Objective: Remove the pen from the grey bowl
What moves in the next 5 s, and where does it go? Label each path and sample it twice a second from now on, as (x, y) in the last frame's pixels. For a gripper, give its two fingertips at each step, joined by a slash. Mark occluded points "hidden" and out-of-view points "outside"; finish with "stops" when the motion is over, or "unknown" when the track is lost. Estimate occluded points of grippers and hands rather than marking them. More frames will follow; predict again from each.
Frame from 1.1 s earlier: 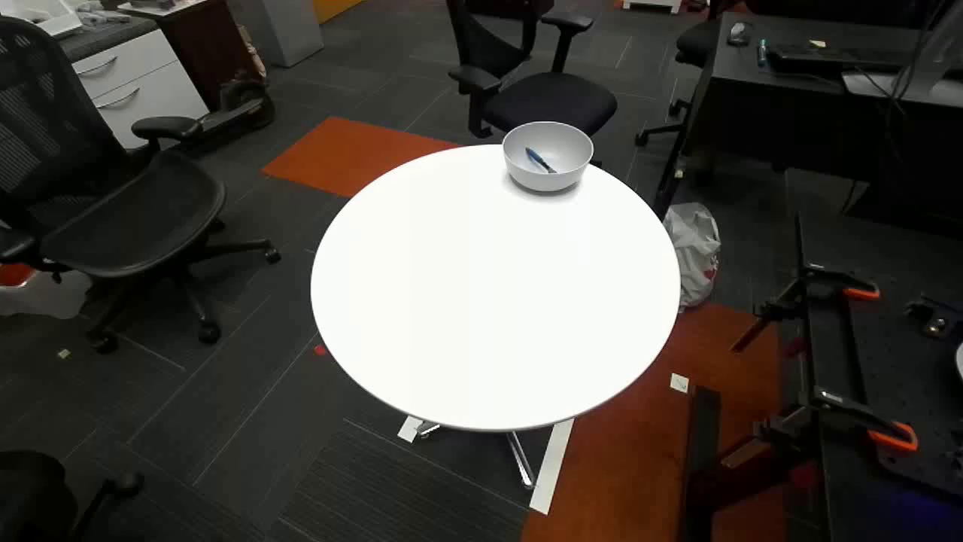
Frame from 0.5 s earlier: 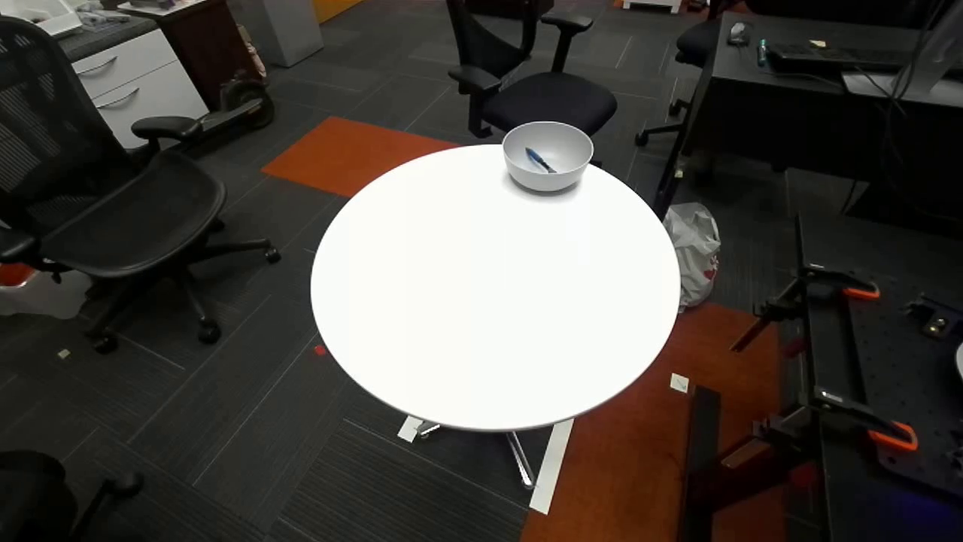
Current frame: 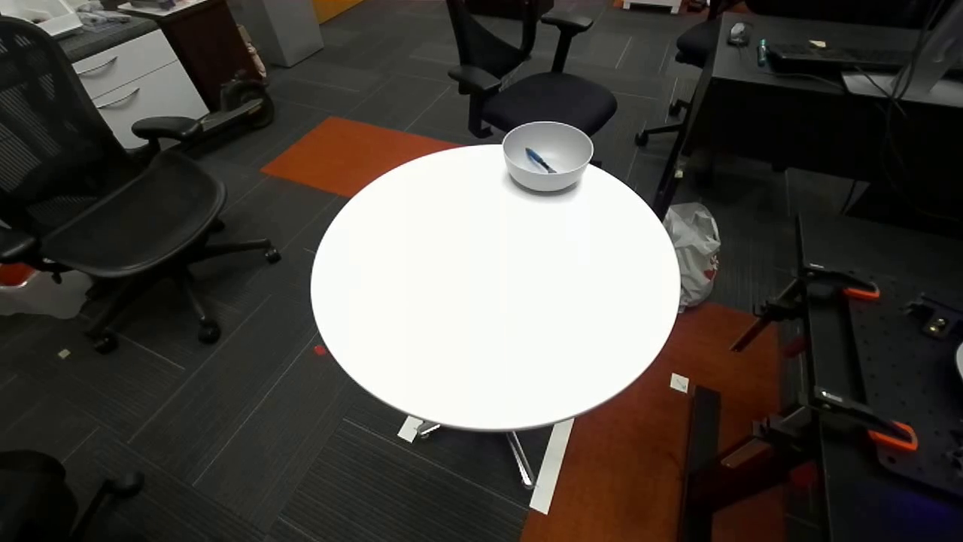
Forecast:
gripper: outside outside/(790, 11) (672, 31)/(634, 47) (631, 60)/(588, 77) (629, 60)/(586, 76) (593, 85)/(553, 100) (581, 121)/(543, 137) (569, 133)/(532, 148) (561, 139)/(525, 154) (554, 150)/(524, 163) (542, 162)/(533, 165)

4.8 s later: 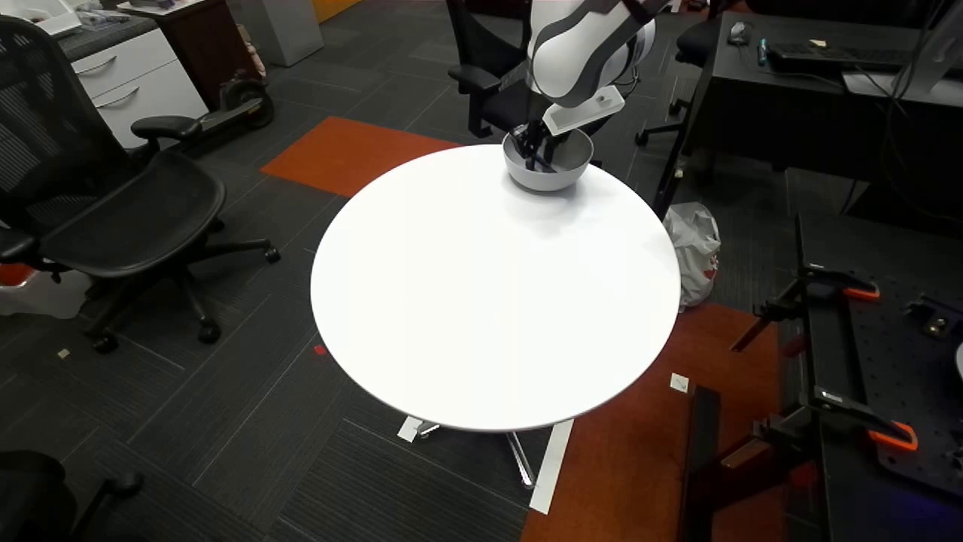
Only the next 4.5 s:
blue pen: (543, 163) (545, 160) (549, 113) (549, 121) (551, 196) (558, 254) (569, 285) (574, 308) (567, 339) (567, 339)
gripper: (548, 159)/(531, 166) (539, 158)/(534, 161) (534, 105)/(529, 107) (523, 108)/(518, 111) (510, 181)/(506, 185) (524, 251)/(519, 256) (537, 265)/(532, 270) (549, 293)/(544, 299) (557, 297)/(541, 319) (565, 290)/(534, 336)

